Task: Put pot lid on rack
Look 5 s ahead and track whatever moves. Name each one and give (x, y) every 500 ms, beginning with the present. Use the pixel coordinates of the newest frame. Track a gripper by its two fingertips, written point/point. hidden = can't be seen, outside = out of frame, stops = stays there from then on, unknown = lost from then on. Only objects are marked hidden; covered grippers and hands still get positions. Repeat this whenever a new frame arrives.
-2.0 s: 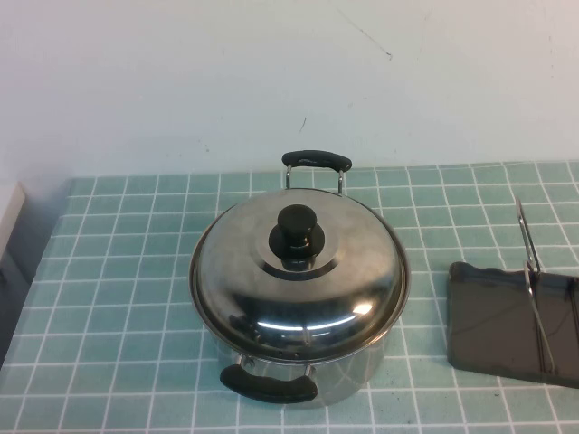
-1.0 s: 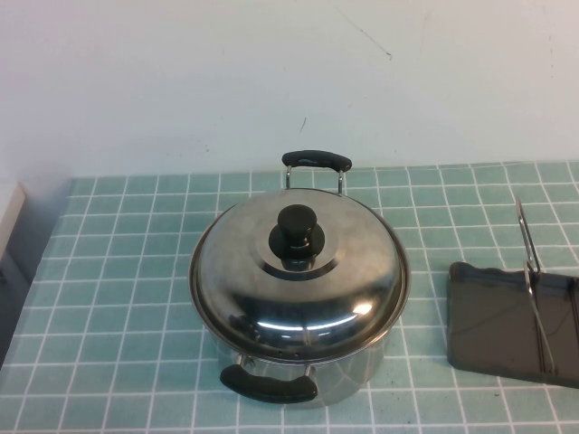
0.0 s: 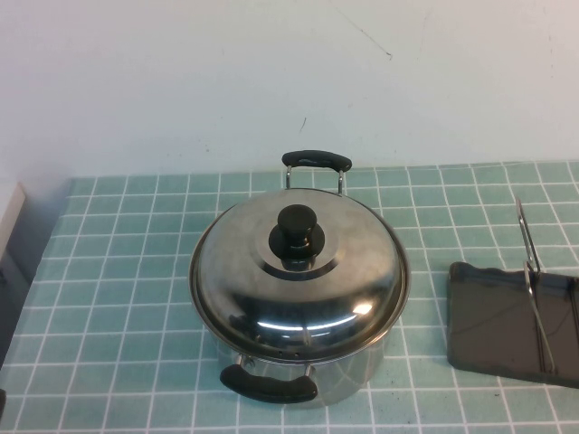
steel pot lid with black knob: (299, 271) (299, 271) (299, 271) (299, 271) (299, 271) (299, 262) (312, 231) (349, 216) (383, 231) (394, 218) (382, 182)
left gripper: (0, 391)/(4, 396) (5, 354)/(17, 364) outside (231, 181)/(306, 210) (276, 194)/(332, 217) (290, 184)/(328, 199) (280, 142)/(319, 153) (293, 114)/(333, 121) (339, 129)/(378, 139) (350, 117)/(389, 126) (324, 82)/(362, 87)

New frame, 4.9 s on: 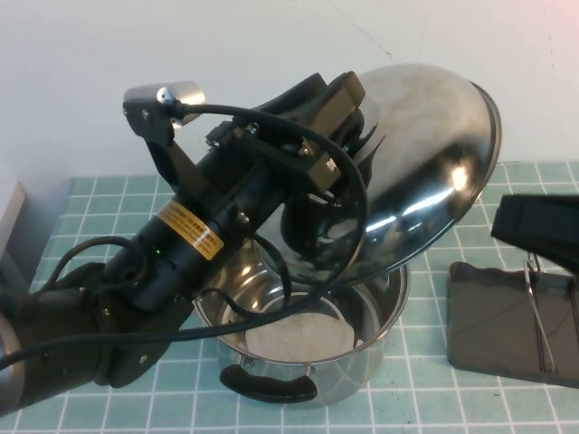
steel pot lid with black knob: (377, 177) (401, 200) (474, 168) (564, 127) (553, 177) (566, 237) (572, 262) stops
left gripper: (318, 79)/(356, 82) (352, 96)/(389, 104) (355, 109)/(409, 121) (262, 91)/(283, 101) (258, 114)/(268, 123) (250, 133)/(257, 141) (167, 182)/(174, 191) (82, 253)/(88, 262) (26, 323)/(34, 332) (68, 371)/(80, 385) (115, 409)/(128, 424)
right gripper: (495, 228)/(505, 201) (485, 150)/(496, 124) (458, 132)/(465, 112) (559, 137)/(565, 119) (524, 152)/(531, 137) (518, 151)/(524, 135) outside outside outside outside outside

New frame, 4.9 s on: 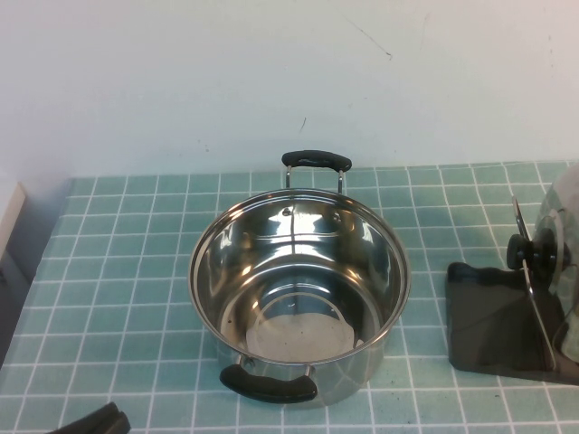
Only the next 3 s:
left gripper: (112, 406)/(126, 422) (127, 423)/(138, 432) (127, 423)/(138, 432) (127, 423)/(138, 432) outside outside outside

